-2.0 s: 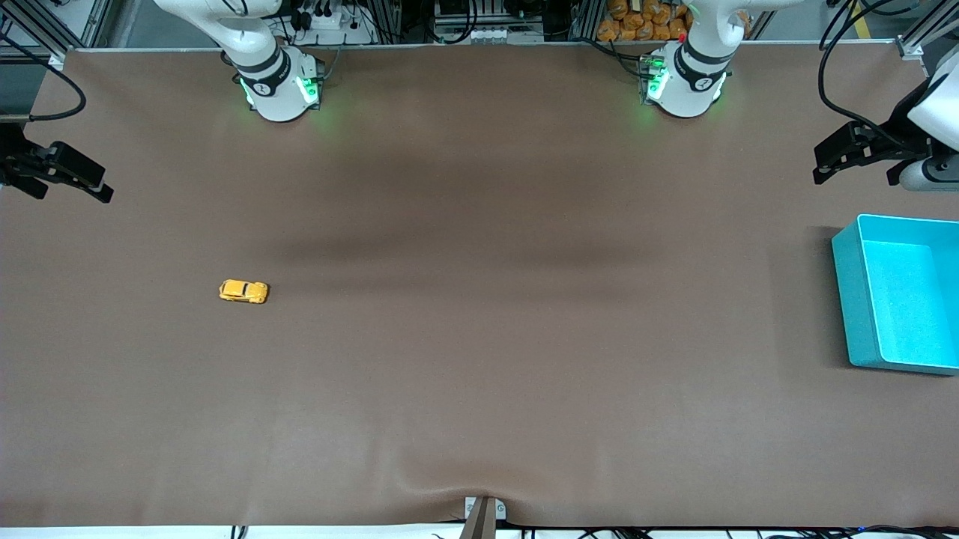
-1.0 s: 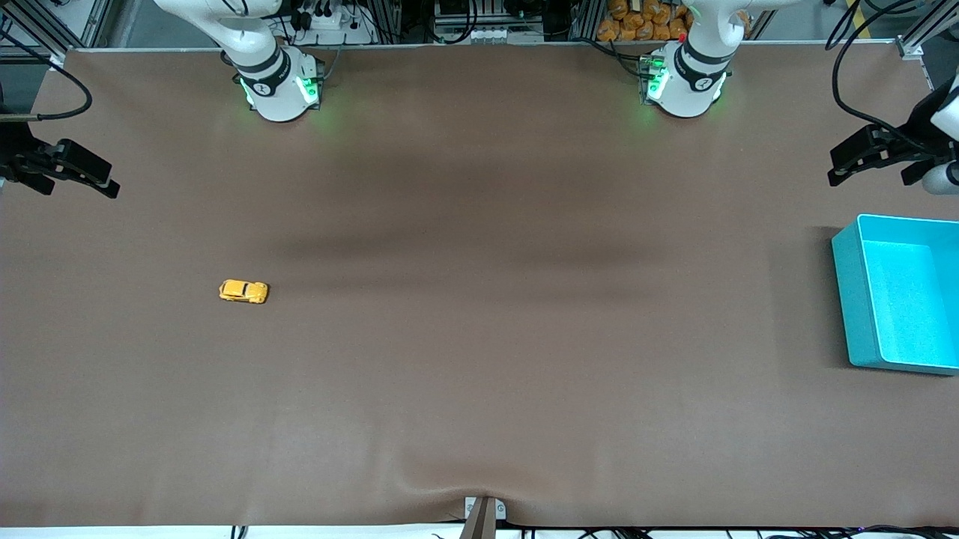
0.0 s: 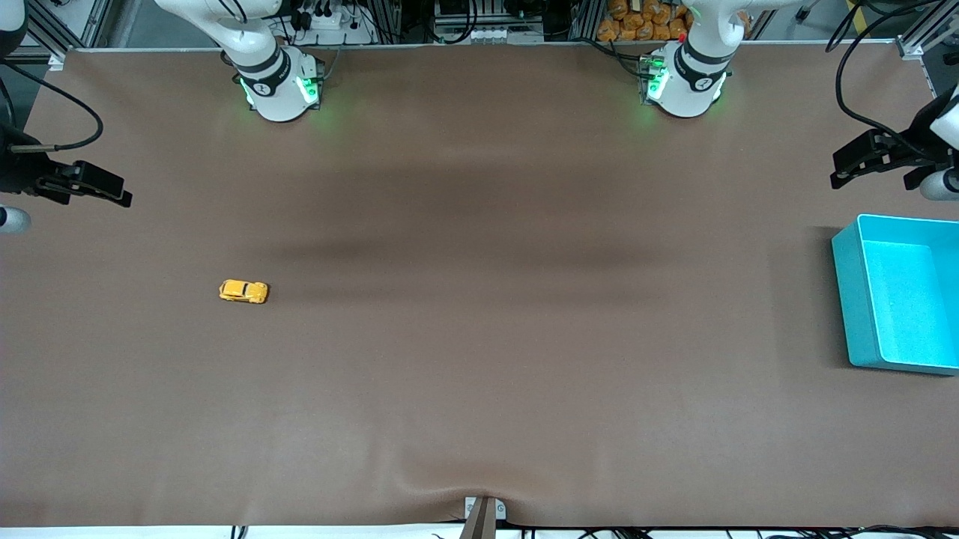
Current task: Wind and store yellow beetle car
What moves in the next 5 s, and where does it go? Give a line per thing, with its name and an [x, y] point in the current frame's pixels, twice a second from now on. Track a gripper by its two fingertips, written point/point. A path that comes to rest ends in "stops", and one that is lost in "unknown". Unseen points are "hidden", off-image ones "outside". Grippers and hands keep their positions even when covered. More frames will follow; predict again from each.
robot's left gripper: [837, 183]/[904, 183] [843, 184]/[910, 184] [840, 185]/[907, 185] [842, 185]/[909, 185] [845, 185]/[912, 185] [847, 185]/[914, 185] [849, 185]/[916, 185] [850, 185]/[917, 184] [853, 180]/[922, 180] [865, 177]/[934, 176] [863, 180]/[932, 179]
robot's right gripper: [71, 199]/[127, 201] [50, 196]/[110, 198] [52, 199]/[115, 196] [95, 205]/[154, 203] [93, 207]/[151, 207] [111, 209]/[158, 233] [136, 230]/[167, 268] [168, 248]/[180, 293] [197, 260]/[195, 304] [204, 263]/[191, 305] [222, 268]/[208, 306]

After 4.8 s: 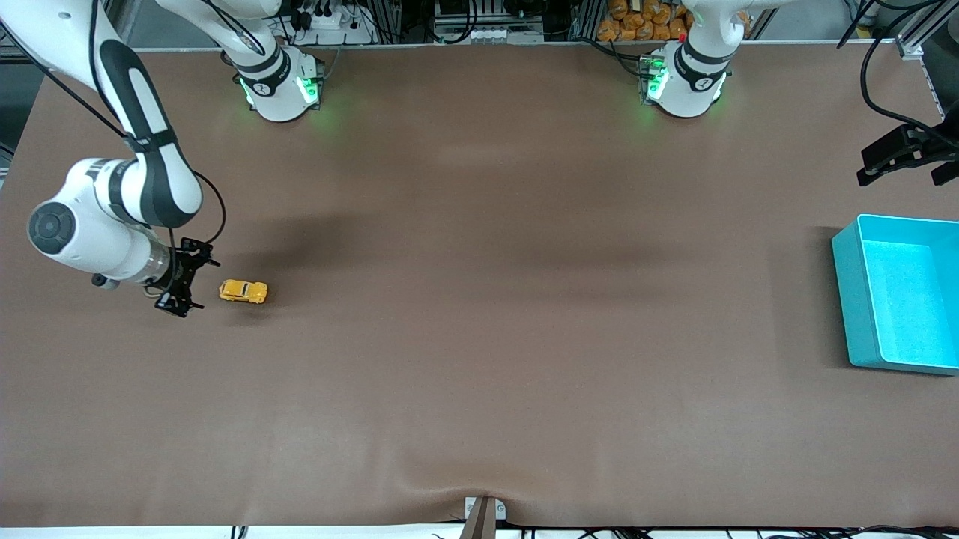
yellow beetle toy car: [244, 292] [244, 292] [244, 292] [244, 291] [245, 290] [245, 289] [244, 288] [242, 287] [230, 287] [215, 286] [198, 286]
robot's left gripper: [863, 180]/[931, 179] [866, 180]/[935, 178] [878, 180]/[947, 177] [878, 180]/[947, 177] [883, 180]/[951, 176] [857, 179]/[922, 180] [819, 185]/[883, 190] [774, 194]/[835, 203] [778, 178]/[843, 187] [781, 154]/[847, 163] [774, 147]/[841, 158]
robot's right gripper: [215, 266]/[200, 305] [229, 268]/[218, 306] [238, 268]/[228, 303] [240, 270]/[233, 300] [239, 274]/[233, 296] [239, 278]/[236, 293] [238, 278]/[235, 293] [235, 278]/[232, 293] [224, 278]/[221, 293] [209, 277]/[207, 293] [188, 277]/[185, 292]

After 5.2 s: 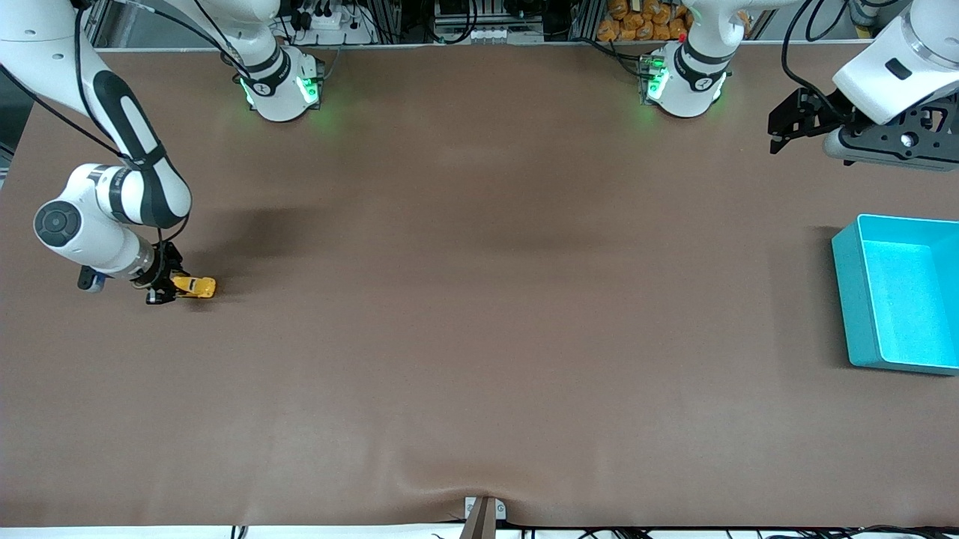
yellow beetle toy car: [192, 286] [182, 286] [183, 286] [258, 289] [391, 289] [559, 279] [728, 269] [809, 258] stops
robot's left gripper: [776, 148]/[843, 158] [777, 148]/[844, 158] [782, 148]/[850, 158] [783, 148]/[850, 157] [782, 148]/[850, 157] [782, 148]/[850, 157] [783, 148]/[851, 157] [797, 152]/[864, 160] [836, 183]/[900, 174] [826, 203]/[878, 186] [834, 220]/[870, 197]
robot's right gripper: [183, 277]/[181, 292] [172, 277]/[170, 291] [172, 275]/[169, 293] [143, 260]/[139, 301] [133, 260]/[137, 305] [120, 267]/[132, 312] [129, 276]/[160, 312] [120, 270]/[164, 291] [120, 272]/[170, 280] [98, 230]/[157, 230] [44, 184]/[108, 184]

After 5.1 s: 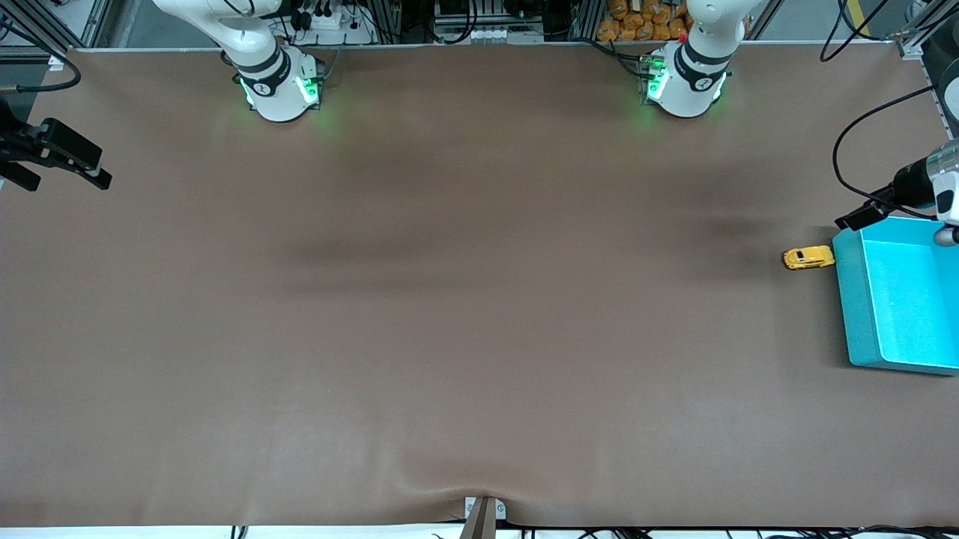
yellow beetle toy car: [809, 258] [809, 258] [809, 258] [809, 258] [809, 258] [807, 262] [815, 267] [856, 278] [890, 288] [905, 295] [913, 299]
robot's left gripper: [841, 224]/[872, 200] [835, 253]/[849, 219] [840, 259]/[843, 222] [821, 263]/[822, 229] [815, 272]/[815, 238] [812, 271]/[812, 254] [815, 277]/[818, 260] [856, 279]/[867, 262] [894, 296]/[911, 285] [919, 301]/[940, 297] [904, 302]/[925, 304]
robot's right gripper: [41, 185]/[106, 183] [42, 173]/[107, 170] [37, 172]/[100, 170] [43, 171]/[107, 169] [53, 176]/[116, 174] [55, 178]/[117, 176] [56, 178]/[118, 176] [56, 181]/[118, 179] [64, 185]/[126, 183] stops

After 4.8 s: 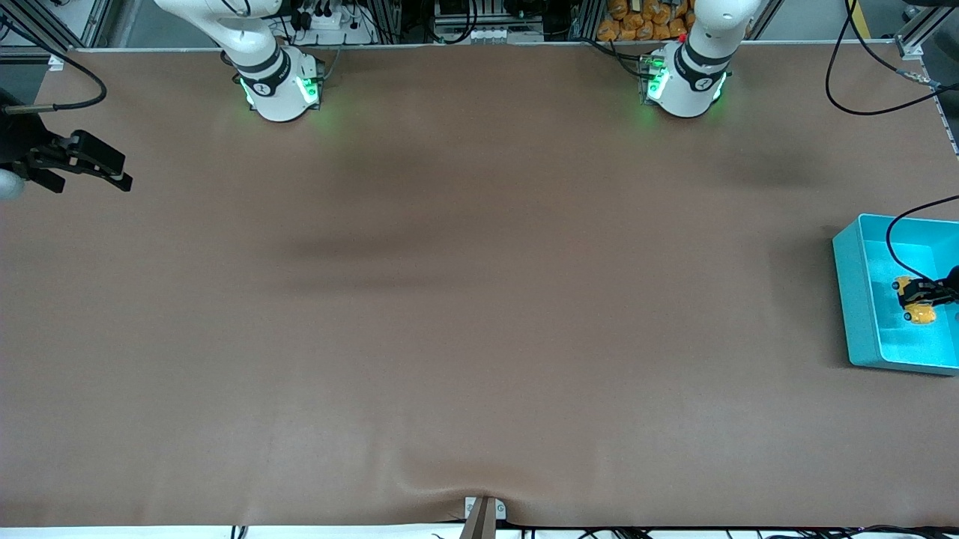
robot's left gripper: [904, 303]/[926, 304] [899, 301]/[920, 303] [891, 297]/[912, 299] [892, 296]/[923, 300] [931, 301]/outside [906, 284]/outside [836, 247]/[899, 245] [818, 202]/[882, 200] [825, 188]/[888, 190] [819, 183]/[883, 186] [825, 178]/[890, 180]

